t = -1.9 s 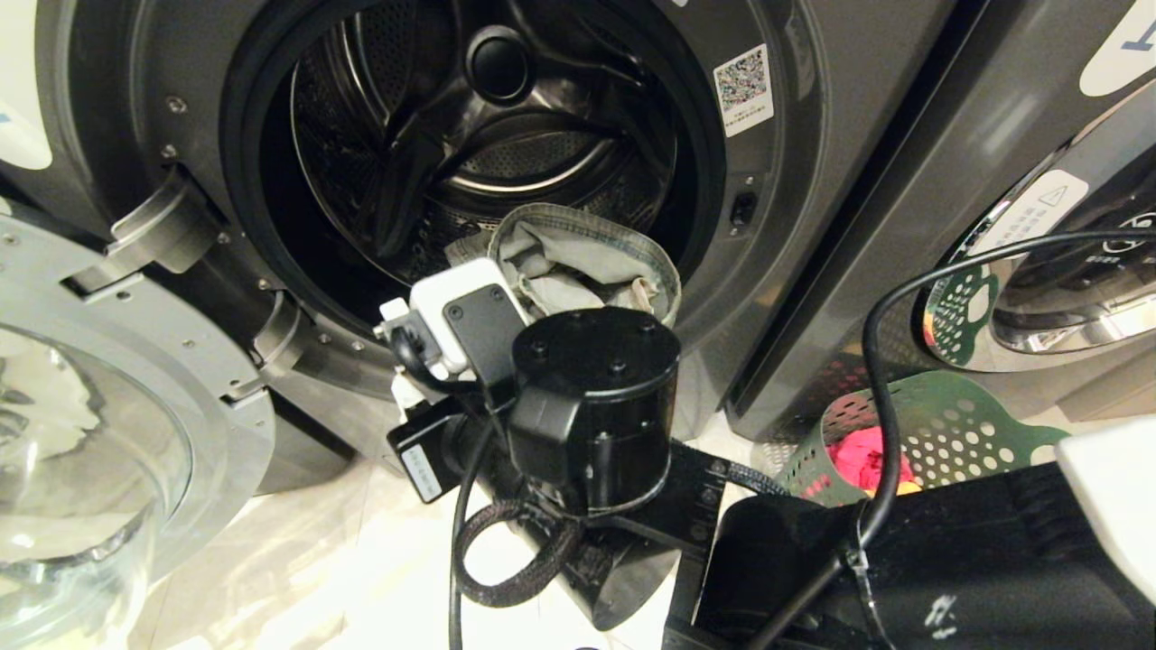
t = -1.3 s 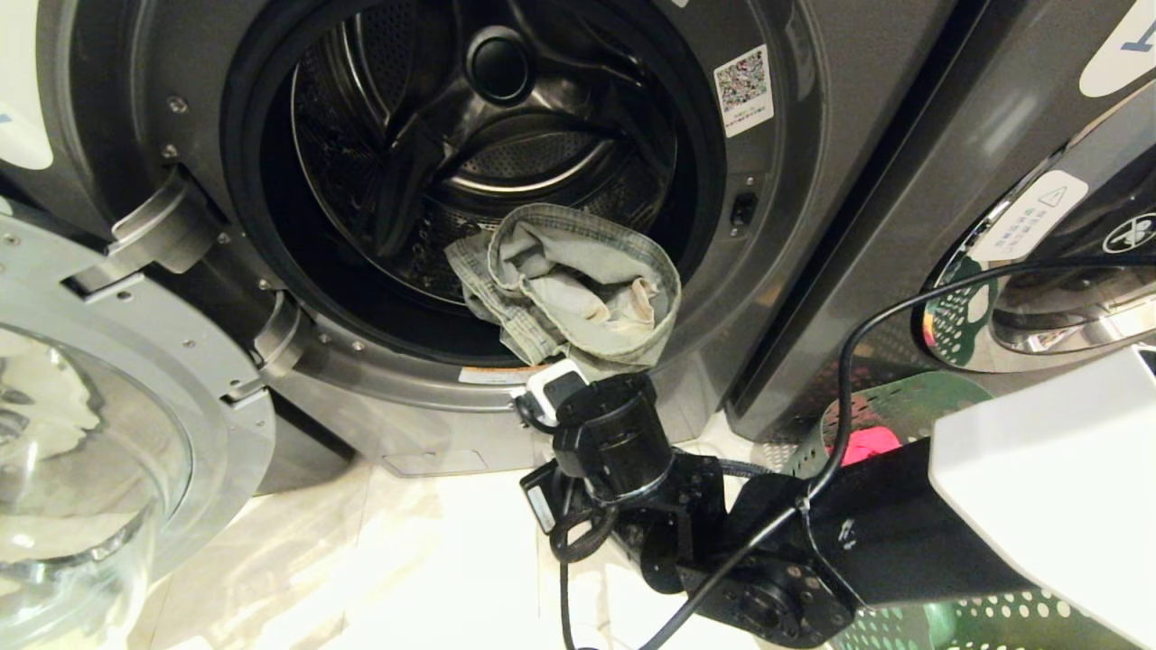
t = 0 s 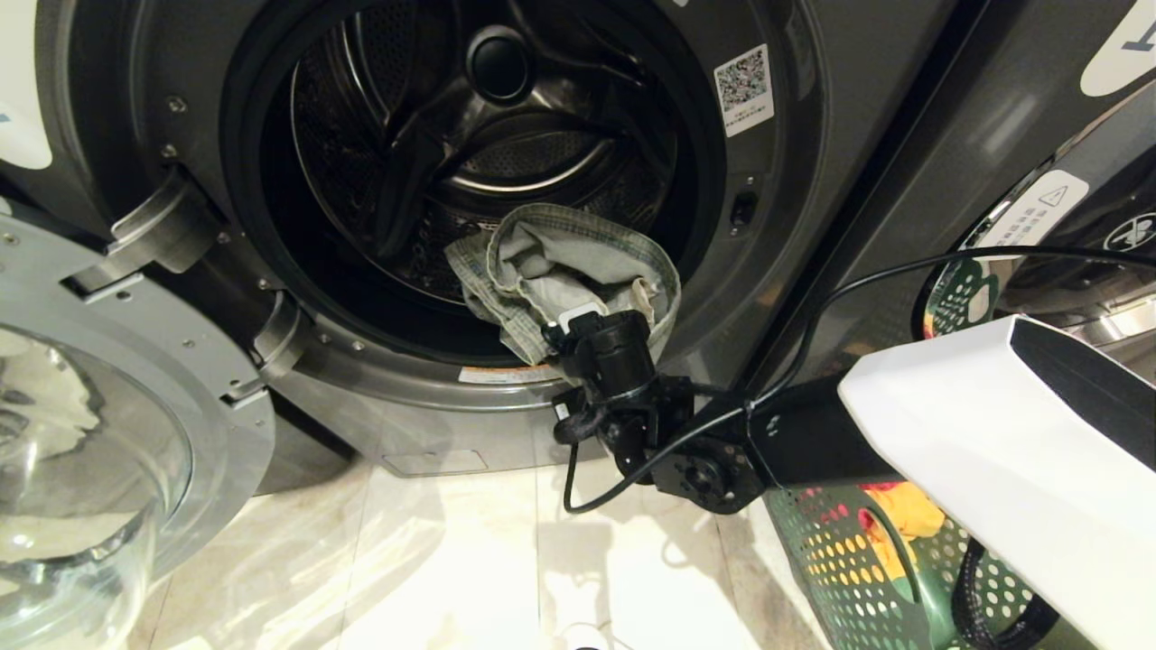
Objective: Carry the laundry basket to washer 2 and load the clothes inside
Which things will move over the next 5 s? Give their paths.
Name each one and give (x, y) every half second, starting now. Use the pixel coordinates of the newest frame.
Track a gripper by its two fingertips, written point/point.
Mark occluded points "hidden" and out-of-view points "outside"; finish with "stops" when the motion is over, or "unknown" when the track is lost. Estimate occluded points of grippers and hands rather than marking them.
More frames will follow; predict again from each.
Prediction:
olive-grey shorts: (565, 283) (552, 251) (541, 232) stops
yellow garment: (898, 524) (886, 535) (871, 547) (878, 542) (890, 531) (893, 526) stops
robot's right gripper: (589, 380)/(592, 379) (569, 310)/(573, 310) (542, 245)/(545, 245) (553, 309)/(557, 309) (654, 466)/(658, 465) (785, 585)/(789, 582) (893, 496)/(897, 496) (958, 455)/(1024, 465) (914, 473)/(988, 492) (863, 479)/(930, 492) (843, 464)/(905, 472)

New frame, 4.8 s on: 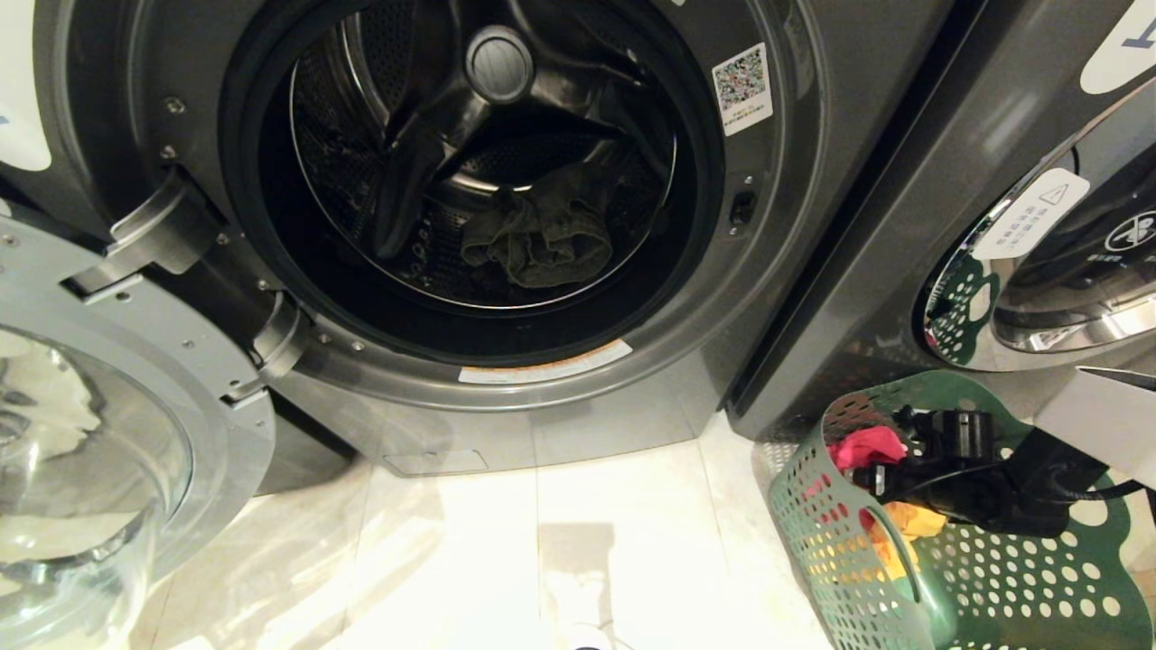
pink garment: (867, 473) (865, 473) (868, 475) (880, 481) (909, 462) (921, 410) (870, 307) (758, 218) (634, 224) (531, 260) (494, 196)
yellow garment: (898, 524) (900, 528) (904, 531) (911, 532) (909, 507) (905, 461) (828, 393) (713, 351) (657, 352) (580, 376) (557, 349)
robot's right gripper: (848, 470)/(912, 479) (840, 452)/(901, 459) (855, 466)/(880, 469) (878, 480)/(882, 481) (932, 444)/(938, 445) (975, 382)/(982, 380) (926, 269)/(933, 265) (818, 132)/(826, 129) (671, 152)/(679, 149) (556, 210)/(564, 206) (509, 131)/(517, 130)

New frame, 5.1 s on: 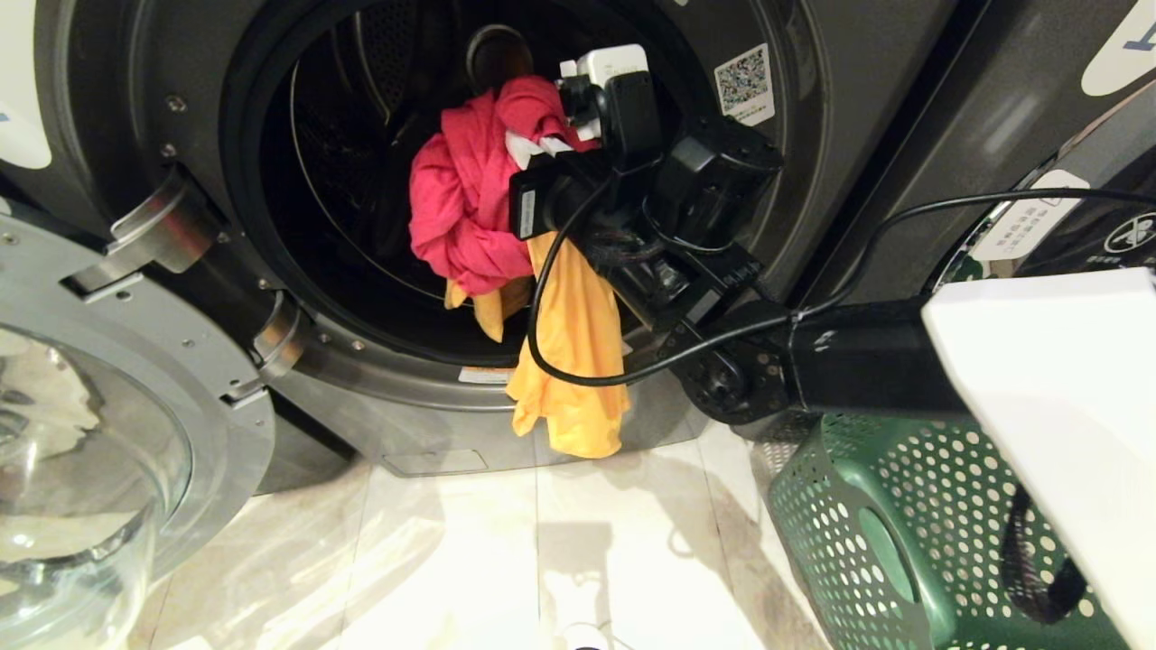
pink garment: (491, 184) (537, 223) (527, 257) (512, 290) (522, 260) stops
yellow garment: (556, 343) (570, 358) (572, 364) (573, 370) (569, 367) (566, 358) (565, 358) (565, 358) (566, 357) (564, 336) (550, 271)
robot's right gripper: (516, 128)/(524, 127) (553, 180)/(560, 179) (533, 165)/(540, 163) (497, 160)/(537, 146) (480, 210)/(550, 182) (527, 360)/(596, 319) (537, 390)/(608, 354) (551, 392)/(620, 360) (567, 390)/(603, 374) (589, 360)/(593, 358) (559, 216)/(564, 215)

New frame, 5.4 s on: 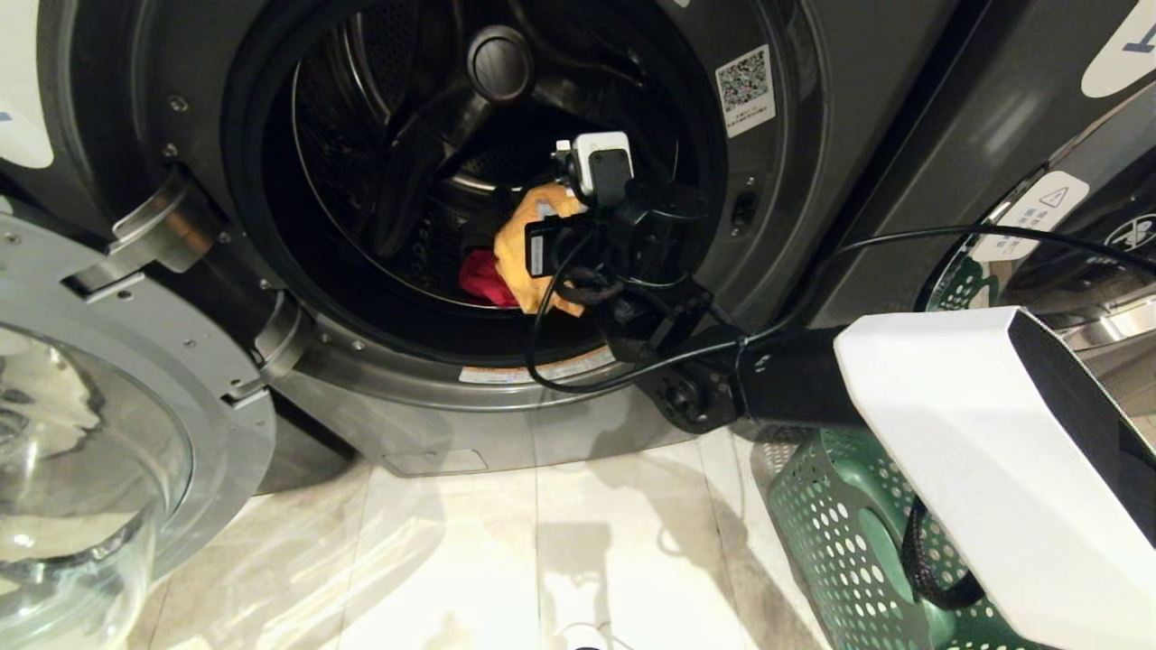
olive-grey shorts: (538, 231) (538, 231) (538, 231) (538, 231) (538, 231) (538, 231) hidden hidden hidden (739, 222) (739, 222)
pink garment: (524, 258) (524, 258) (524, 258) (524, 258) (524, 258) (524, 258) (597, 260) (706, 263) (724, 264) stops
yellow garment: (547, 251) (551, 325) (551, 323) (551, 323) (551, 323) (551, 323) (622, 327) (728, 333) (751, 333) stops
robot's right gripper: (541, 197)/(565, 196) (515, 215)/(581, 207) (522, 319)/(594, 299) (515, 319)/(603, 299) (514, 298)/(614, 278) (515, 270)/(616, 239) (520, 282)/(618, 245) (536, 287)/(630, 251) (658, 269)/(749, 239) (737, 295)/(824, 267) (751, 326)/(839, 304)

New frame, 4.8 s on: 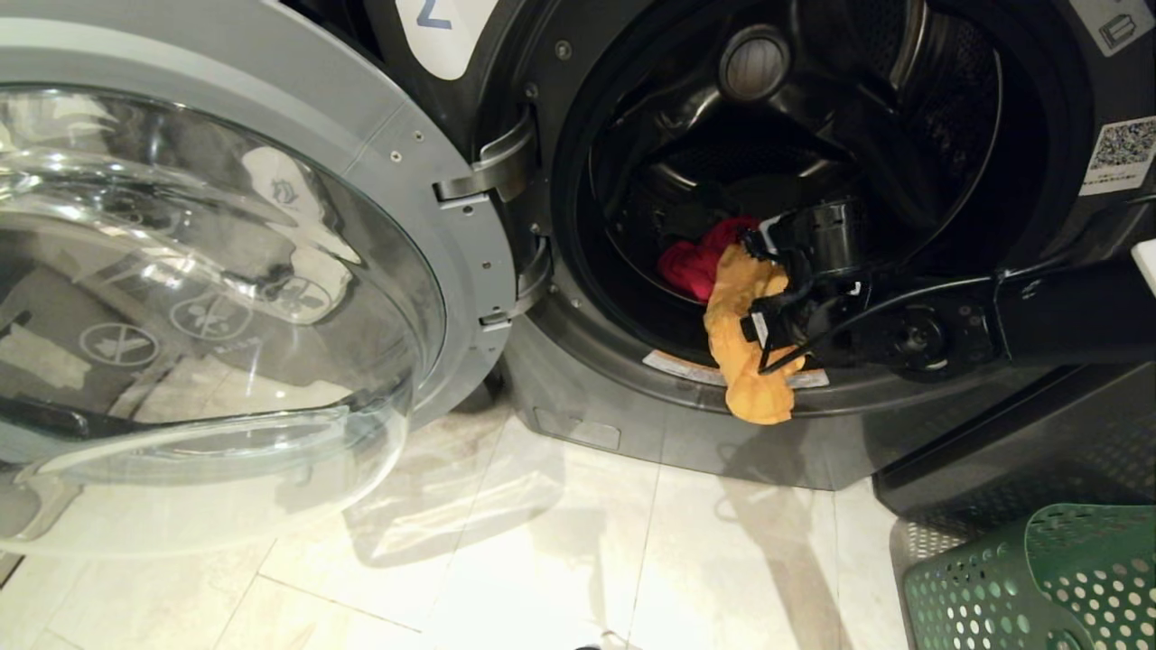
yellow garment: (751, 332) (751, 332) (751, 334) (751, 339) (750, 332) (746, 286) (737, 217) (745, 235) (750, 235) (749, 241) (745, 249)
robot's right gripper: (750, 315)/(837, 289) (752, 338)/(841, 319) (725, 349)/(811, 337) (711, 345)/(786, 337) (740, 339)/(753, 337) (739, 246)/(745, 247) (747, 189)/(758, 190) (717, 195)/(772, 198) (706, 181)/(779, 186) (704, 161)/(785, 170) (687, 201)/(766, 209)

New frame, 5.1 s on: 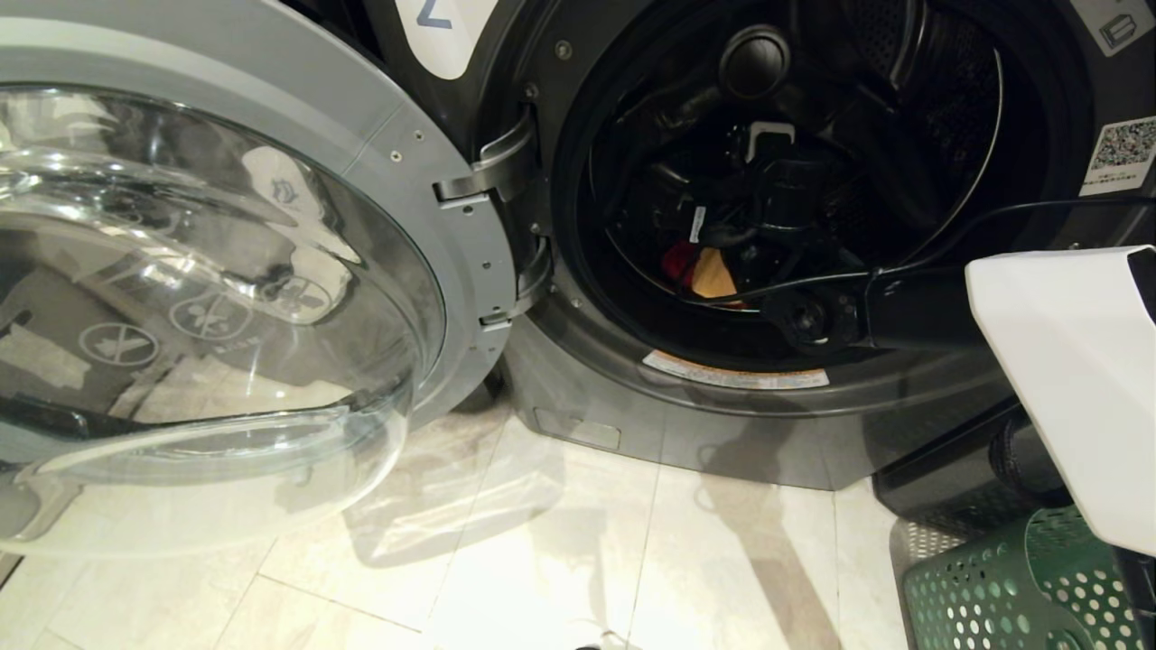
robot's right gripper: (688, 192)/(768, 202) (671, 194)/(750, 203) (672, 190)/(753, 198) (702, 246)/(780, 248) (706, 232)/(788, 234) (724, 245)/(812, 242) (738, 266)/(831, 258) (808, 368)/(845, 359) (1078, 543)/(1083, 541) outside outside

